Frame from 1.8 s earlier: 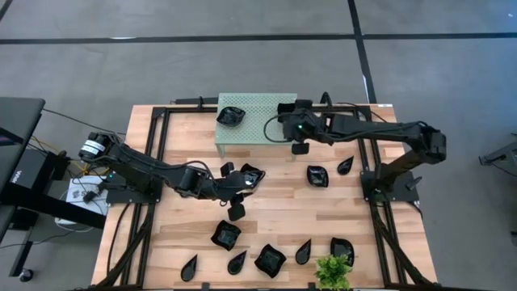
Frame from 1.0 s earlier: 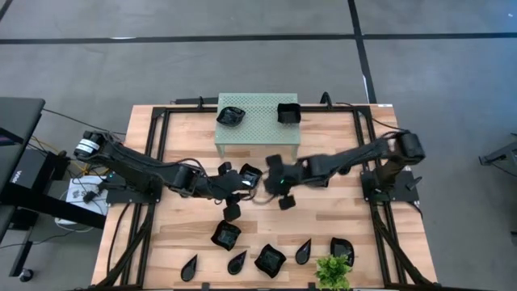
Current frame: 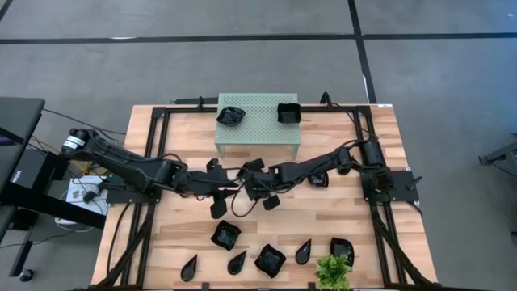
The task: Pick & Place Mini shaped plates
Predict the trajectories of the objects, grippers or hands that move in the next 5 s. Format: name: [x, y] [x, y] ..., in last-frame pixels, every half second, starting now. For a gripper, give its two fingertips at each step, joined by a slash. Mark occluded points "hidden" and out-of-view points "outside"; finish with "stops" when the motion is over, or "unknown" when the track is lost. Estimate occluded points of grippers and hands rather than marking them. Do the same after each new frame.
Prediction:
black square dish: [250, 175] [260, 183] [282, 141] [286, 124] [289, 112] stops
black square dish: [270, 260] [270, 260] [270, 260] [270, 260] [270, 260] [270, 260] [270, 260] [270, 260] [271, 258] [275, 249] [289, 161]
robot's right gripper: [254, 186]/[253, 184] [261, 197]/[261, 197] [280, 153]/[280, 152] [283, 116]/[283, 116] [283, 119]/[283, 116] [277, 165]/[277, 159] [286, 243]/[282, 237] [285, 275]/[278, 265] [282, 268]/[279, 263] [280, 261]/[280, 260] [289, 172]/[289, 172]

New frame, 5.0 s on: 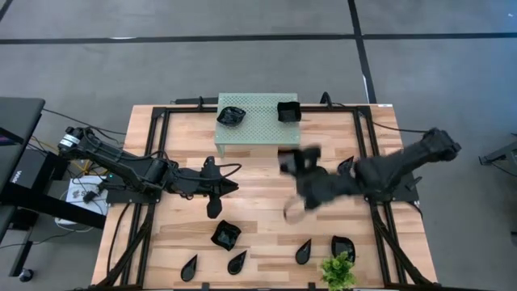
black square dish: [289, 161] [293, 113] [291, 107] stops
black square dish: [226, 235] [226, 235] [226, 235] [226, 235] [226, 235] [226, 235] [227, 234] [230, 229] [244, 219] [254, 211] [254, 214]
robot's left gripper: [238, 185]/[239, 188] [238, 184]/[239, 187] [238, 184]/[239, 187] [238, 187]/[238, 189] [247, 220]/[246, 224] [234, 250]/[232, 257] [227, 243]/[225, 250] [230, 241]/[230, 241] [246, 230]/[246, 230] [251, 222]/[251, 222] [250, 225]/[250, 226]
robot's right gripper: [289, 172]/[289, 172] [290, 117]/[290, 117] [286, 115]/[287, 114] [286, 126]/[286, 121] [308, 176]/[308, 171] [302, 186]/[301, 181] [302, 186]/[301, 181] [302, 186]/[301, 181] [287, 201]/[285, 195] [269, 220]/[264, 210] [263, 222]/[261, 217]

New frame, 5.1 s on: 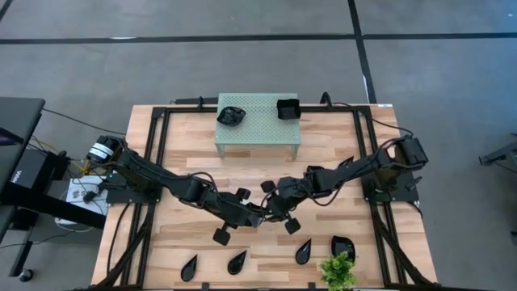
black square dish: [254, 215] [255, 212] [255, 210] [267, 190] [296, 102] [289, 107] stops
black leaf-shaped dish: [317, 176] [317, 176] [317, 176] [317, 176] [317, 176] [317, 176] [317, 176] [317, 176] [317, 176] [316, 174] [297, 191]
robot's left gripper: [251, 225]/[251, 226] [253, 220]/[253, 221] [254, 218]/[253, 222] [251, 209]/[250, 214] [244, 196]/[244, 201] [246, 193]/[245, 198] [246, 193]/[245, 198] [244, 194]/[244, 199] [244, 194]/[244, 199] [244, 192]/[244, 197] [244, 200]/[243, 205]
robot's right gripper: [263, 221]/[261, 217] [263, 219]/[262, 218] [262, 216]/[262, 216] [273, 199]/[273, 199] [295, 114]/[295, 114] [291, 113]/[291, 112] [292, 124]/[294, 117] [318, 180]/[319, 174] [318, 189]/[319, 181] [319, 186]/[319, 184] [307, 198]/[307, 198]

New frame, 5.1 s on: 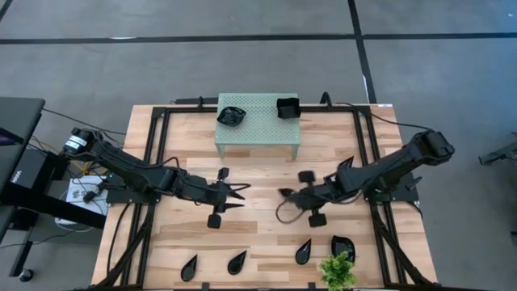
black leaf-shaped dish: [292, 196] [266, 206] [264, 205] [263, 205] [260, 205] [259, 205] [257, 178] [249, 155] [240, 132] [232, 115] [232, 116]
robot's left gripper: [245, 200]/[244, 205] [256, 205]/[254, 214] [259, 210]/[258, 216] [259, 213]/[259, 213] [259, 214]/[258, 214] [259, 213]/[259, 213] [261, 196]/[261, 196] [234, 130]/[234, 131] [235, 124]/[235, 124] [238, 119]/[239, 124] [249, 164]/[249, 170]
robot's right gripper: [298, 203]/[298, 203] [274, 211]/[274, 211] [272, 209]/[272, 209] [269, 208]/[269, 208] [268, 208]/[265, 204] [272, 210]/[269, 203] [308, 192]/[306, 187] [309, 171]/[309, 171] [302, 174]/[302, 174] [302, 172]/[302, 172] [296, 170]/[296, 170]

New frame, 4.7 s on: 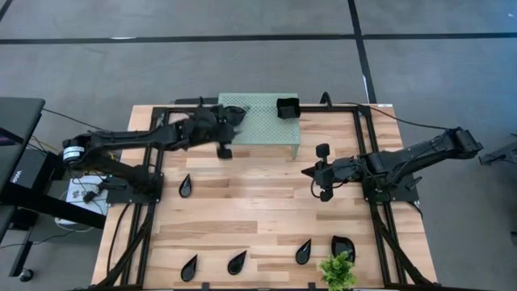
black teardrop dish: [186, 187] [186, 187] [186, 187] hidden hidden hidden hidden hidden [248, 136] [256, 122] [256, 120]
robot's left gripper: [241, 125]/[241, 130] [242, 191]/[241, 197] [214, 192]/[216, 196] [196, 180]/[199, 183] [191, 184]/[195, 186] [188, 182]/[192, 184] [189, 182]/[190, 182] [235, 178]/[235, 178] [255, 128]/[255, 128] [264, 123]/[264, 123] [262, 120]/[262, 120]
robot's right gripper: [302, 172]/[302, 172] [292, 177]/[292, 175] [284, 187]/[284, 178] [285, 188]/[284, 178] [285, 188]/[284, 178] [286, 188]/[285, 179] [286, 188]/[285, 179] [286, 188]/[285, 179] [284, 180]/[284, 171] [283, 171]/[283, 163] [283, 174]/[283, 166]

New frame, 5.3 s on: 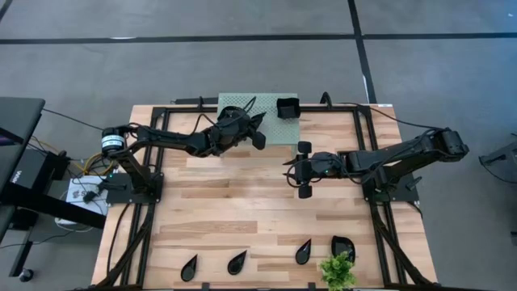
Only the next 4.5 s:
black teardrop dish: [189, 269] [189, 269] [189, 269] [189, 269] [189, 269] [189, 269] [194, 266] [211, 231] [235, 177] [259, 122]
robot's left gripper: [261, 119]/[262, 120] [262, 120]/[265, 122] [277, 162]/[277, 165] [240, 240]/[241, 242] [192, 265]/[194, 267] [194, 269]/[196, 270] [196, 267]/[197, 268] [236, 245]/[236, 245] [254, 149]/[254, 149] [259, 125]/[259, 125]

